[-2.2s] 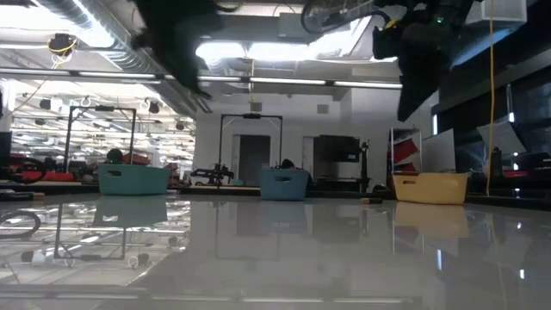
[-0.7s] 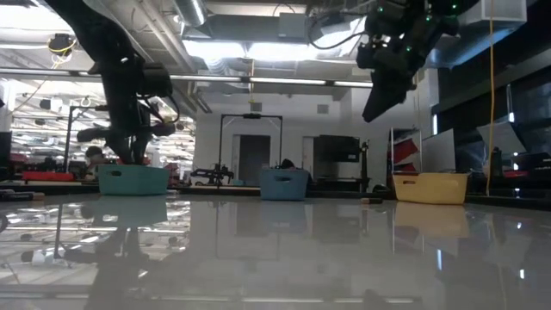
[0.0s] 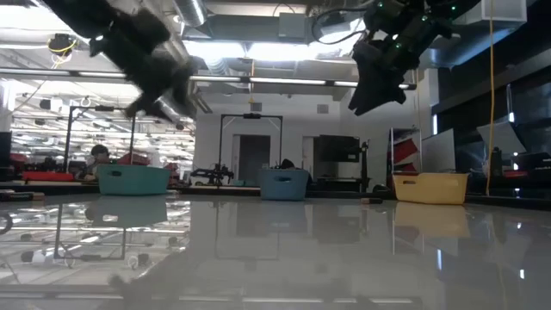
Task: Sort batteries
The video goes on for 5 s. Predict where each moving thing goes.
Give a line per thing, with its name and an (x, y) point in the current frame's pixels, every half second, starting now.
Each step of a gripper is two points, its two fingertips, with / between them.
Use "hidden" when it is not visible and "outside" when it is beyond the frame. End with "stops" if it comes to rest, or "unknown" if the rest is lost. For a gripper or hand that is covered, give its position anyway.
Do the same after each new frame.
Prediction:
black and copper cylindrical battery: (372, 201) (372, 201) (372, 201) (372, 201) (372, 201) (372, 201) (371, 199) (366, 162) (309, 117) (206, 111) hidden
robot's left gripper: (181, 127)/(194, 119) (270, 114)/(277, 108) (337, 147)/(346, 143) (361, 186)/(373, 184) (354, 204)/(368, 205) (359, 206)/(366, 208) (358, 210)/(359, 210) (360, 158)/(361, 157) (303, 111)/(304, 111) (199, 107)/(200, 107) (136, 154)/(139, 154)
robot's right gripper: (350, 108)/(355, 114) (349, 108)/(355, 113) (360, 103)/(367, 107) (366, 101)/(371, 104) (373, 120)/(378, 123) (372, 119)/(377, 123) (372, 119)/(377, 123) (375, 102)/(380, 106) (373, 89)/(378, 94) (366, 81)/(371, 87) (340, 82)/(347, 90)

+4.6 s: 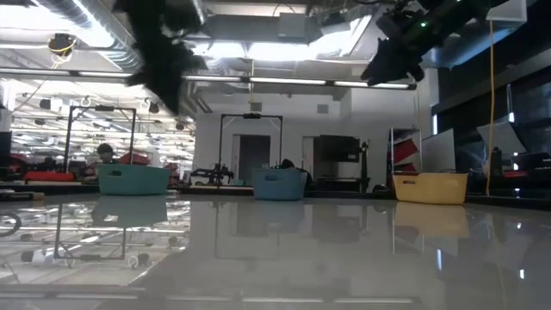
robot's left gripper: (175, 116)/(176, 115) (135, 157)/(137, 157) (133, 164)/(140, 164) (143, 141)/(154, 139) (78, 124)/(85, 121) (41, 158)/(45, 158) (25, 190)/(31, 192) (21, 206)/(24, 207) (101, 179)/(102, 178) (168, 132)/(169, 131) (141, 155)/(143, 155)
robot's right gripper: (362, 79)/(368, 85) (337, 85)/(343, 92) (331, 87)/(338, 95) stops

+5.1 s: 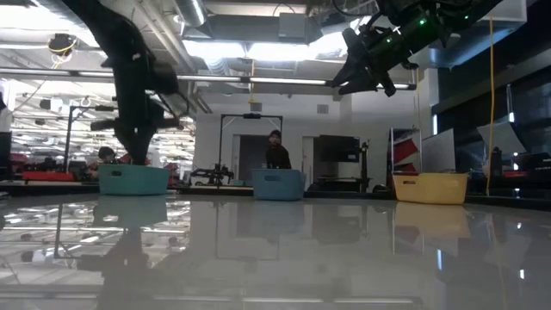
robot's left gripper: (139, 163)/(141, 163) (133, 176)/(136, 177) (127, 168)/(140, 169) (119, 130)/(130, 127) (24, 149)/(22, 149) outside outside outside (33, 201)/(33, 201) outside outside
robot's right gripper: (332, 86)/(339, 92) (332, 86)/(339, 92) (332, 86)/(339, 92) (333, 89)/(340, 96) (329, 100)/(336, 106) (327, 97)/(334, 104) stops

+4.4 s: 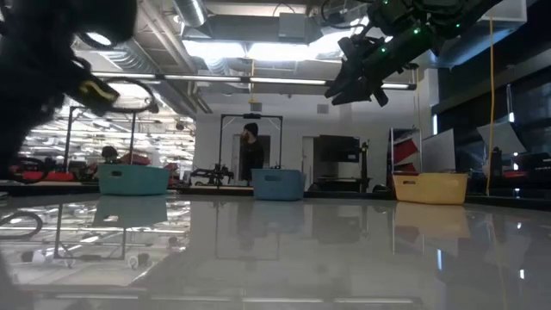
dark cylindrical battery: hidden hidden hidden hidden (149, 138) (192, 145) (249, 152) (268, 152) hidden hidden hidden
robot's left gripper: (2, 174)/(1, 174) outside outside outside (108, 151)/(110, 149) (212, 138)/(214, 136) (257, 141)/(259, 140) (278, 164)/(280, 163) (277, 164)/(285, 157) (203, 145)/(209, 146) (178, 163)/(182, 163)
robot's right gripper: (326, 96)/(332, 103) (326, 96)/(332, 102) (326, 95)/(332, 102) (325, 95)/(331, 102) (325, 95)/(332, 102) (326, 96)/(332, 103) (327, 99)/(334, 107) (332, 107)/(339, 114) stops

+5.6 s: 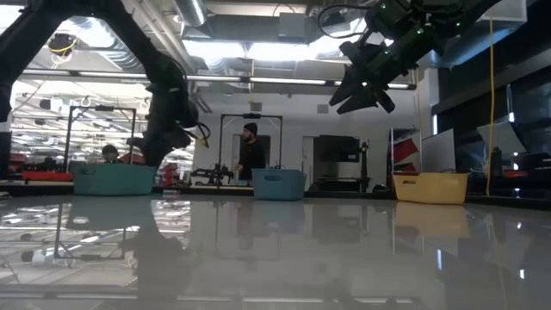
small battery with pale label: (171, 193) (171, 193) (171, 193) (171, 193) (171, 193) (171, 193) (172, 193) (212, 157) (245, 122) (278, 87) (311, 52)
robot's left gripper: (151, 174)/(151, 174) (169, 175)/(171, 175) (174, 184)/(182, 185) (169, 185)/(178, 186) (166, 186)/(175, 188) (165, 195)/(172, 197) (173, 196)/(174, 196) (210, 161)/(210, 160) (290, 79)/(290, 78) (304, 64)/(304, 62) (311, 54)/(311, 52)
robot's right gripper: (330, 104)/(337, 112) (330, 104)/(337, 112) (331, 105)/(338, 113) (332, 106)/(339, 113) (332, 106)/(339, 113) (332, 106)/(339, 113) (332, 106)/(340, 114) (331, 106)/(338, 113) (309, 44)/(311, 60) (304, 34)/(308, 63) (303, 42)/(307, 59)

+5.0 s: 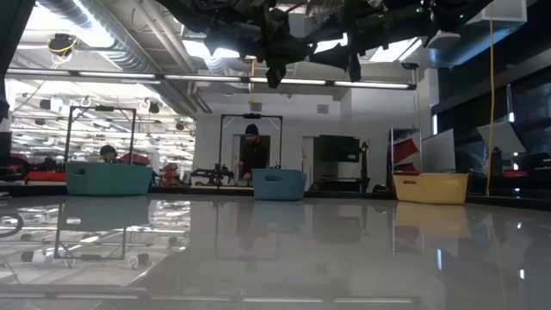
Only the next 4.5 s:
robot's left gripper: (311, 54)/(311, 52) (313, 55)/(313, 53) (305, 76)/(306, 63) (258, 118)/(262, 99) (259, 116)/(262, 96) (245, 118)/(248, 100) (176, 90)/(176, 75) (60, 137)/(51, 127) (10, 172)/outside (10, 177)/outside
robot's right gripper: (303, 42)/(307, 59) (305, 46)/(305, 48) (307, 47)/(307, 49) (367, 113)/(369, 114) (409, 158)/(411, 158) (418, 184)/(425, 182) (401, 165)/(413, 163) (350, 99)/(358, 107) (322, 86)/(326, 97) (317, 91)/(321, 103)

